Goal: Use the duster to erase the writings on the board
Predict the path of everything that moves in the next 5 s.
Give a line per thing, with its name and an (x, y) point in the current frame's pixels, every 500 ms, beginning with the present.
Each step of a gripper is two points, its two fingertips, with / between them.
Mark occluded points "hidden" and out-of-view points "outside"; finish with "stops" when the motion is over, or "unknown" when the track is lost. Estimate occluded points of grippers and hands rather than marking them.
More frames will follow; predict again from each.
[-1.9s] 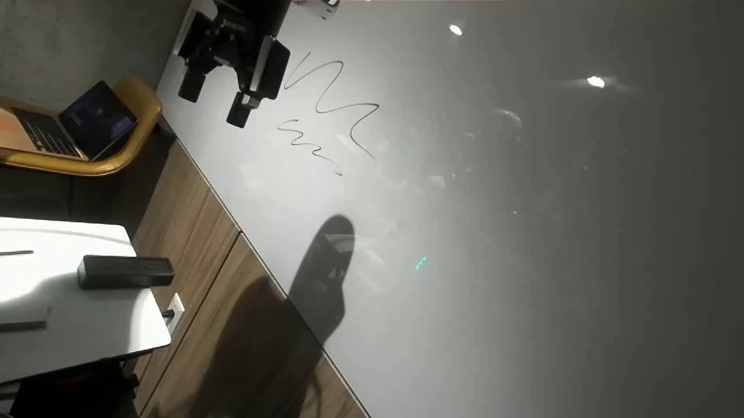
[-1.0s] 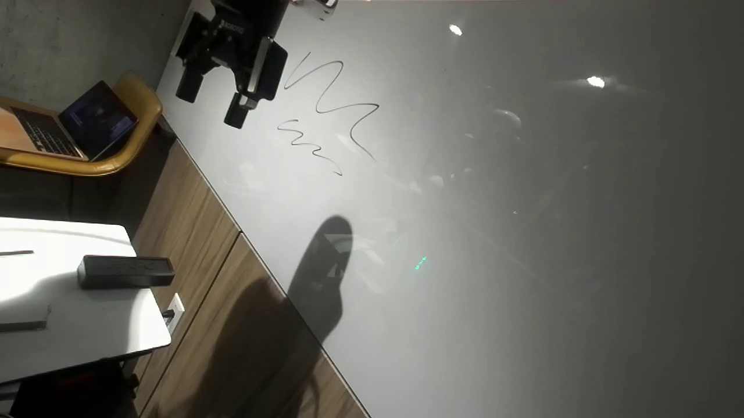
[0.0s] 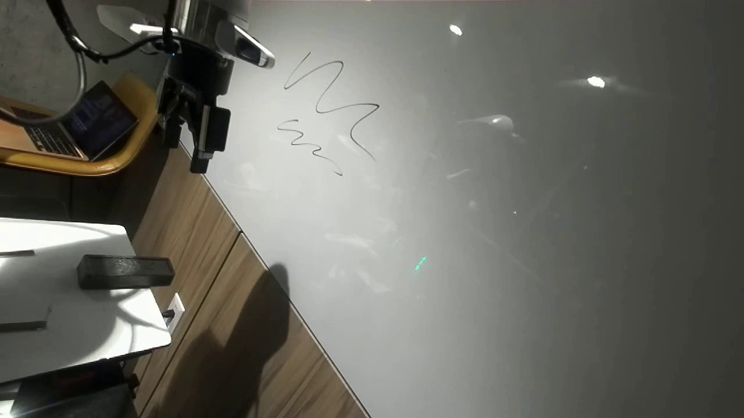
black rectangular duster: (126, 272) (126, 272) (126, 272) (126, 272) (126, 272) (126, 272) (134, 263) (170, 220) (243, 154) (301, 120) (323, 109)
gripper: (198, 172)/(171, 149) (166, 226)/(144, 200) (145, 261)/(125, 231) (156, 265)/(135, 236) (143, 274)/(124, 245) (130, 284)/(112, 254) (126, 278)/(115, 260) (166, 232)/(153, 218) (252, 148)/(239, 138) (305, 130)/(292, 123) (324, 116)/(312, 110)

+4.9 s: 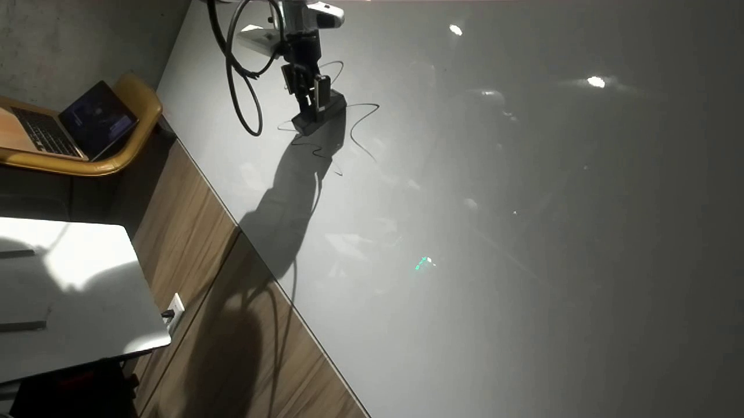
black rectangular duster: (319, 113) (353, 90) (364, 113) (358, 125) (352, 138) (335, 155) (310, 139) (294, 100) (282, 93) (279, 103) (288, 116)
gripper: (320, 121)/(307, 114) (355, 99)/(342, 94) (367, 124)/(352, 121) (378, 160)/(363, 156) (368, 156)/(354, 153) (332, 178)/(319, 173) (315, 158)/(303, 154) (295, 101)/(282, 96) (288, 100)/(277, 95) (281, 116)/(269, 111) (292, 126)/(281, 121)

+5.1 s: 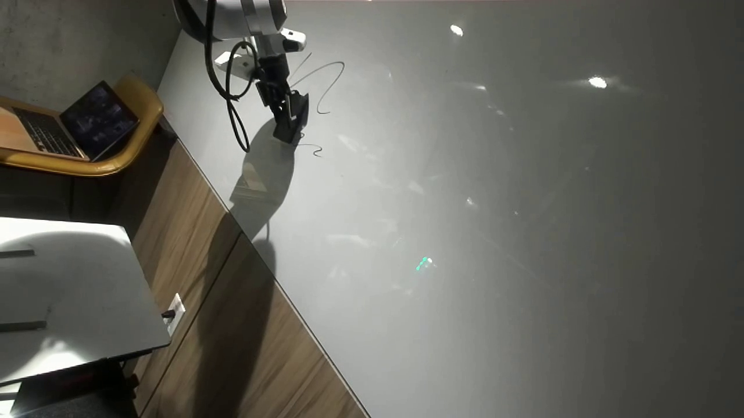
black rectangular duster: (289, 117) (309, 135) (327, 147) (329, 119) (325, 98) (323, 84) (323, 52) (326, 48) (335, 57) (337, 66) (313, 73)
gripper: (293, 128)/(282, 123) (311, 146)/(299, 142) (334, 164)/(321, 161) (337, 140)/(324, 139) (329, 105)/(316, 104) (327, 96)/(314, 94) (327, 61)/(315, 59) (331, 57)/(318, 54) (341, 68)/(328, 66) (346, 74)/(333, 72) (315, 88)/(302, 84)

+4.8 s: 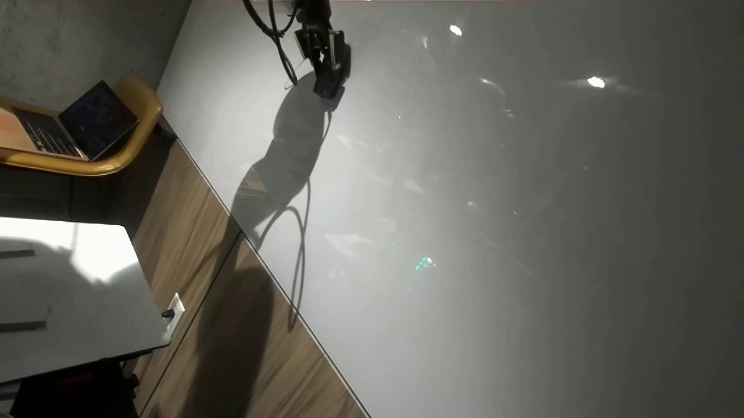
black rectangular duster: (331, 70) (286, 77) (282, 72) (284, 68) (306, 71) (303, 83) (289, 98) (277, 111) (276, 107) (278, 117) (282, 124)
gripper: (336, 80)/(323, 77) (289, 88)/(276, 84) (279, 75)/(266, 72) (289, 76)/(276, 74) (312, 79)/(298, 78) (332, 102)/(317, 102) (302, 132)/(288, 130) (281, 119)/(268, 116) (282, 115)/(269, 111) (281, 126)/(269, 122) (286, 132)/(275, 129)

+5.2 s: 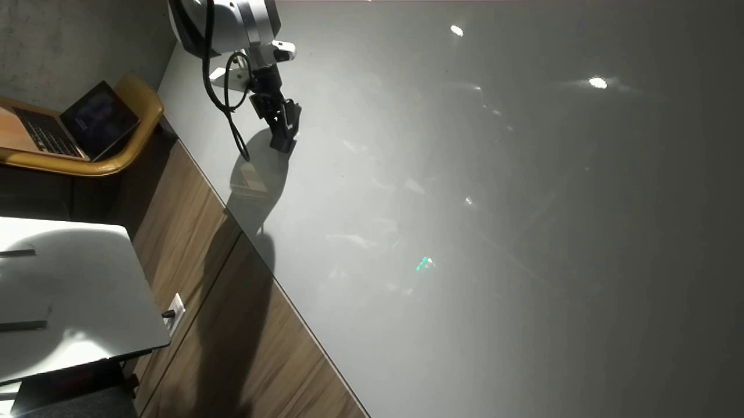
black rectangular duster: (285, 128) (308, 141) (307, 151) (241, 190) (182, 197) (128, 203) (130, 210) (132, 218) (126, 234) (113, 252) (106, 266)
gripper: (290, 137)/(278, 133) (316, 151)/(303, 148) (312, 161)/(297, 157) (251, 200)/(235, 194) (159, 204)/(140, 197) (133, 213)/(112, 203) (116, 231)/(98, 216) (131, 228)/(117, 213) (123, 243)/(112, 228) (107, 262)/(98, 246) (96, 275)/(88, 256)

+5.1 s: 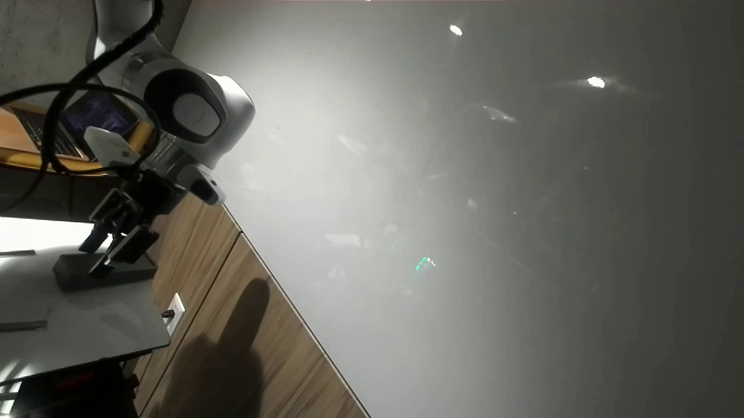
black rectangular duster: (105, 269) (106, 272) (107, 274) (107, 274) (107, 274) (114, 268) (127, 257) (127, 254) (119, 261) (115, 269) (114, 272)
gripper: (97, 276)/(87, 254) (109, 277)/(94, 247) (144, 267)/(120, 238) (155, 265)/(125, 237) (151, 275)/(119, 246) (139, 281)/(118, 263) (155, 260)/(136, 245) (156, 260)/(141, 245) (144, 269)/(131, 254) (142, 278)/(130, 261) (152, 277)/(133, 249)

